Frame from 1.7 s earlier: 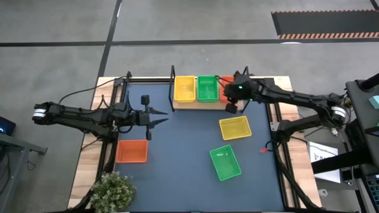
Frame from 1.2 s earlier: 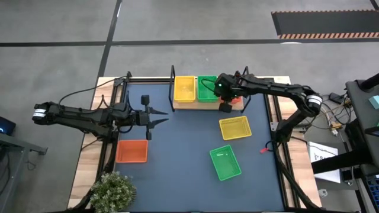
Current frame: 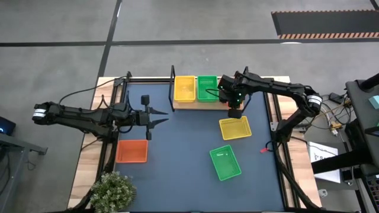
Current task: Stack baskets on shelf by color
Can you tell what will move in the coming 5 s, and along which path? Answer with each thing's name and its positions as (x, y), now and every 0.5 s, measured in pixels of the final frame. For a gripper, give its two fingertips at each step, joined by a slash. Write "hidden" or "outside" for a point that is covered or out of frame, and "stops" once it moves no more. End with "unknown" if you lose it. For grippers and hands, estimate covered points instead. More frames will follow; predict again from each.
yellow plastic basket: (235, 128) (235, 128) (235, 128) (235, 128) (235, 128) (235, 128) (234, 127) (226, 121) (213, 109) (199, 96) (189, 85)
robot's right gripper: (230, 106)/(230, 106) (224, 101)/(224, 101) (221, 101)/(221, 101) (217, 119)/(217, 119) (221, 131)/(224, 129) (219, 135)/(224, 131) (220, 137)/(222, 135) (216, 138)/(216, 138) (204, 137)/(204, 137) (202, 112)/(202, 112) (193, 102)/(193, 102)

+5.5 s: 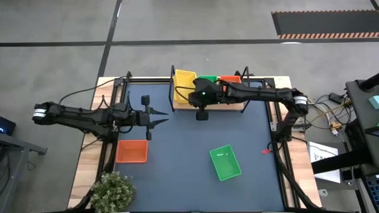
robot's left gripper: (168, 115)/(168, 118) (168, 115)/(168, 118) (168, 115)/(168, 118) (168, 115)/(168, 118) (168, 115)/(168, 118) (168, 115)/(168, 118) (168, 115)/(168, 118) (169, 112)/(170, 116) (191, 105)/(191, 105) (195, 89)/(195, 89) (194, 94)/(194, 94)
robot's right gripper: (190, 100)/(190, 100) (189, 97)/(189, 97) (188, 99)/(188, 99) (188, 99)/(188, 99) (189, 95)/(189, 94) (190, 93)/(191, 89) (191, 90)/(192, 86) (209, 104)/(209, 103) (220, 128)/(220, 128) stops

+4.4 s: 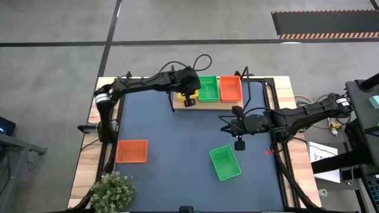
robot's left gripper: (195, 89)/(195, 89) (195, 93)/(195, 93) (192, 97)/(192, 97) (192, 96)/(192, 96) (192, 125)/(192, 125) (186, 143)/(186, 143) (184, 139)/(184, 139) (186, 138)/(186, 138) stops
robot's right gripper: (221, 130)/(221, 130) (221, 130)/(221, 130) (221, 130)/(221, 130) (221, 130)/(221, 130) (221, 130)/(221, 130) (220, 131)/(220, 131) (220, 132)/(220, 131) (228, 158)/(226, 152) (240, 163)/(239, 159) (240, 179)/(240, 174) (239, 185)/(237, 177)

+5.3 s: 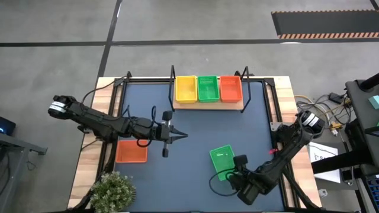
green plastic basket: (225, 162) (223, 159) (221, 155) (213, 140) (205, 109) (208, 87) (208, 88) stops
robot's left gripper: (188, 136)/(188, 136) (188, 136)/(188, 136) (186, 133)/(186, 133) (176, 122)/(176, 122) (169, 120)/(169, 120) stops
robot's right gripper: (236, 181)/(234, 174) (231, 178)/(229, 173) (228, 175)/(228, 175) (216, 159)/(216, 159) (205, 120)/(205, 120) (208, 97)/(208, 97) (209, 97)/(209, 97) (208, 98)/(208, 98) (208, 101)/(208, 98) (207, 95)/(207, 92) (200, 91)/(200, 91)

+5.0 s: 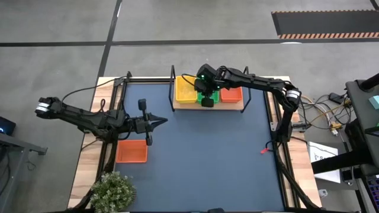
robot's left gripper: (167, 120)/(167, 120) (181, 120)/(181, 120) (195, 98)/(195, 98) (195, 93)/(195, 93) (192, 96)/(192, 96) (189, 97)/(189, 97) (194, 105)/(194, 105) (179, 148)/(179, 148) (145, 154)/(145, 154) (143, 153)/(148, 156) (143, 152)/(148, 155)
robot's right gripper: (200, 91)/(200, 91) (200, 102)/(200, 102) (213, 113)/(213, 113) (217, 112)/(217, 112) (217, 113)/(217, 113) (217, 113)/(217, 113) (217, 118)/(217, 118) (217, 127)/(217, 126) stops

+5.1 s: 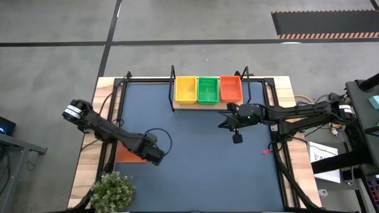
orange plastic basket: (133, 150) (154, 144) (176, 138) (194, 134) (193, 133) (193, 133) (192, 133) (195, 130) (205, 111) (222, 85) (230, 84)
robot's left gripper: (146, 153)/(149, 155) (187, 152)/(187, 152) (193, 147)/(193, 149) (193, 143)/(191, 147) (187, 134)/(186, 139) (181, 131)/(180, 136) stops
robot's right gripper: (218, 127)/(218, 127) (218, 127)/(218, 127) (220, 137)/(220, 137) (212, 140)/(212, 140) (199, 147)/(199, 142) (191, 151)/(191, 144) (190, 149)/(190, 145) (193, 145)/(193, 145) (209, 126)/(209, 126) (224, 97)/(224, 96) (231, 91)/(231, 91)

